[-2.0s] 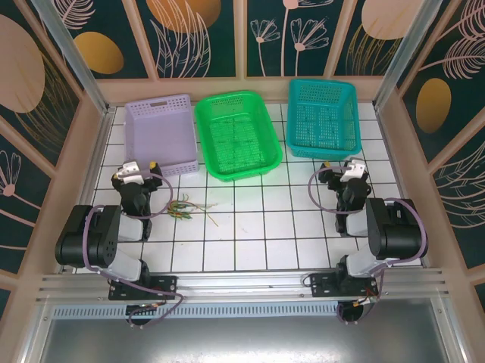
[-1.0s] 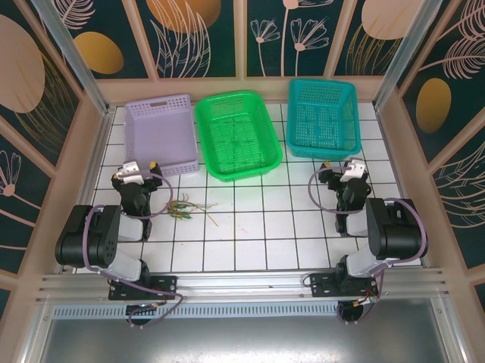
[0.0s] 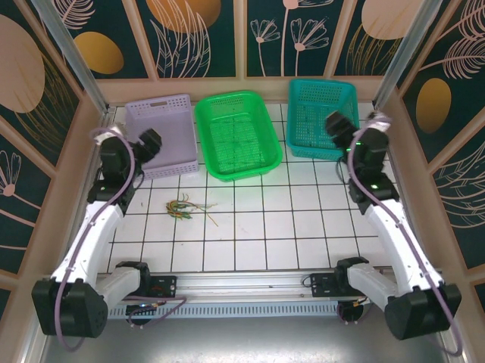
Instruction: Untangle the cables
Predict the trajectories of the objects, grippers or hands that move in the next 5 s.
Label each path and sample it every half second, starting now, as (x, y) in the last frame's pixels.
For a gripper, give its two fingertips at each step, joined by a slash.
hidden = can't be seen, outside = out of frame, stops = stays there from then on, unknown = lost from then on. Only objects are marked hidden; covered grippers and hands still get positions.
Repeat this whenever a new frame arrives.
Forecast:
tangled multicolored cables: (184, 209) (184, 209) (184, 209) (184, 209) (191, 199) (209, 185) (229, 172) (249, 159) (252, 157) (263, 158) (264, 155)
robot's left gripper: (134, 147)/(152, 133) (167, 195)/(188, 188) (148, 195)/(159, 176) (142, 196)/(151, 176) (146, 196)/(155, 179) (198, 177)/(207, 162) (237, 166)/(248, 156) (240, 162)/(245, 158) (245, 161)/(246, 161) (258, 159)/(259, 159) (260, 158)/(261, 158)
robot's right gripper: (335, 114)/(350, 126) (254, 169)/(273, 170) (189, 201)/(204, 188) (185, 207)/(195, 199) (191, 206)/(191, 205) (231, 159)/(232, 159) (252, 162)/(253, 162) (252, 164)/(253, 164) (257, 153)/(270, 155) (265, 154)/(275, 159) (263, 156)/(267, 159)

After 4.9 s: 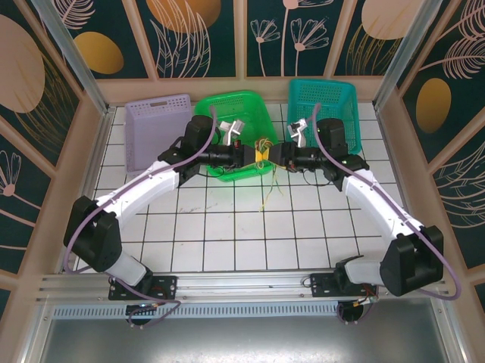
tangled multicolored cables: (264, 156) (263, 153) (264, 149) (265, 143) (269, 133) (272, 139) (273, 141) (274, 140) (276, 141) (291, 141) (291, 142)
robot's left gripper: (261, 158)/(261, 158) (259, 156)/(259, 156) (258, 158)/(259, 158) (259, 152)/(259, 151) (264, 142)/(265, 142) (267, 150)/(268, 150) (268, 152)/(268, 151) (269, 151)/(269, 151) (273, 157)/(274, 157) (263, 153)/(271, 146) (276, 139)/(284, 130)
robot's right gripper: (263, 156)/(269, 159) (268, 155)/(269, 155) (278, 144)/(279, 143) (284, 132)/(297, 121) (297, 120)/(314, 127) (283, 122)/(277, 149) (283, 116)/(275, 142) (280, 117)/(274, 138) (279, 125)/(279, 128) (295, 121)/(296, 123) (290, 122)/(290, 124)

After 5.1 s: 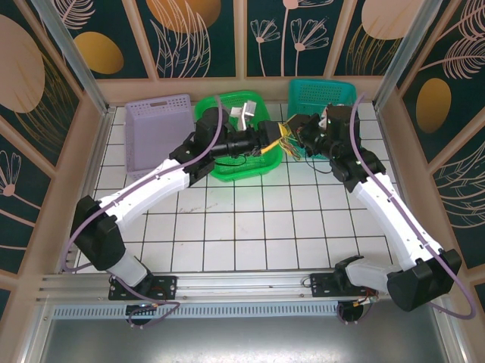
robot's left gripper: (278, 140)/(285, 132) (282, 147)/(283, 147) (277, 146)/(285, 137) (283, 142)/(286, 139) (281, 145)/(282, 145) (270, 152)/(282, 144) (281, 143)/(282, 142) (268, 155)/(283, 152) (271, 151)/(283, 145) (285, 155)/(293, 153) (290, 155)/(291, 155)
robot's right gripper: (289, 122)/(290, 124) (289, 126)/(290, 128) (290, 128)/(291, 131) (292, 126)/(293, 128) (293, 131)/(294, 133) (292, 128)/(293, 130) (289, 128)/(290, 130) (289, 127)/(290, 129) (287, 131)/(287, 134) (285, 133)/(285, 135) (291, 126)/(292, 128)

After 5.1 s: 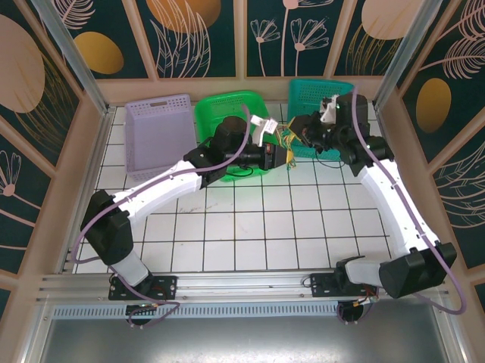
tangled multicolored cables: (286, 141) (285, 153) (291, 147) (297, 141) (288, 150) (285, 156) (278, 170) (279, 170) (281, 165) (283, 152) (283, 144)
robot's left gripper: (290, 156)/(291, 157) (286, 167)/(287, 168) (278, 174)/(285, 176) (264, 145)/(272, 139) (274, 142)/(277, 140) (263, 136)/(264, 136) (227, 124)/(234, 126) (232, 133)/(245, 127) (263, 158)/(269, 142) (273, 164)/(285, 153) (277, 168)/(286, 164)
robot's right gripper: (291, 126)/(292, 127) (285, 134)/(287, 134) (291, 123)/(293, 123) (289, 126)/(291, 126) (280, 132)/(282, 132) (275, 143)/(278, 142) (268, 167)/(271, 166) (271, 161)/(273, 160) (272, 152)/(275, 152) (288, 131)/(290, 132) (286, 132)/(288, 134)

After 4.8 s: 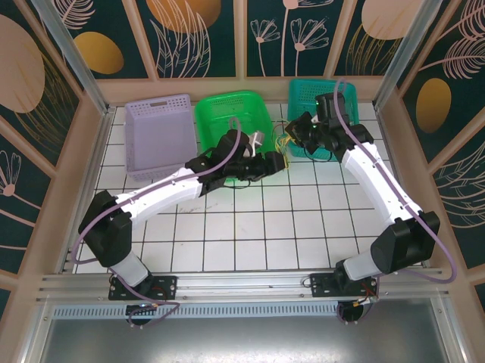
tangled multicolored cables: (283, 144) (283, 144) (277, 146) (284, 153) (287, 156) (284, 155) (276, 153) (279, 155) (282, 157) (285, 160) (288, 163)
robot's left gripper: (274, 169)/(285, 164) (282, 164)/(282, 164) (264, 162)/(265, 162) (261, 162)/(264, 162) (267, 168)/(277, 160) (281, 166)/(282, 166) (268, 167)/(270, 167) (272, 172)/(274, 172) (272, 169)/(274, 170) (274, 174)/(276, 175) (275, 177)/(277, 178)
robot's right gripper: (287, 131)/(289, 133) (289, 132)/(290, 134) (286, 136)/(287, 138) (288, 140)/(289, 142) (292, 145)/(292, 148) (291, 145)/(291, 148) (299, 146)/(302, 160) (288, 142)/(291, 157) (291, 147)/(294, 161) (292, 150)/(294, 159) (294, 153)/(295, 157)

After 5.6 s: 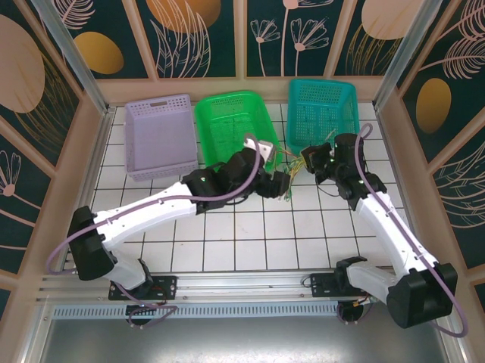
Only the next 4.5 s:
tangled multicolored cables: (292, 168) (290, 166) (288, 164) (286, 162) (287, 161) (284, 157) (280, 162) (276, 176) (272, 189) (271, 220)
robot's left gripper: (263, 169)/(285, 177) (261, 145)/(284, 135) (260, 161)/(281, 159) (269, 155)/(278, 153) (274, 158)/(285, 154) (272, 152)/(273, 151) (241, 154)/(241, 153) (222, 163)/(222, 162) (223, 179)/(224, 178) (217, 210)/(221, 205)
robot's right gripper: (302, 153)/(302, 154) (298, 142)/(299, 142) (284, 138)/(285, 138) (285, 136)/(285, 137) (285, 134)/(285, 135) (293, 131)/(294, 131) (323, 140)/(323, 141) (320, 178)/(320, 179) (321, 180)/(321, 181) (318, 204)/(319, 205)

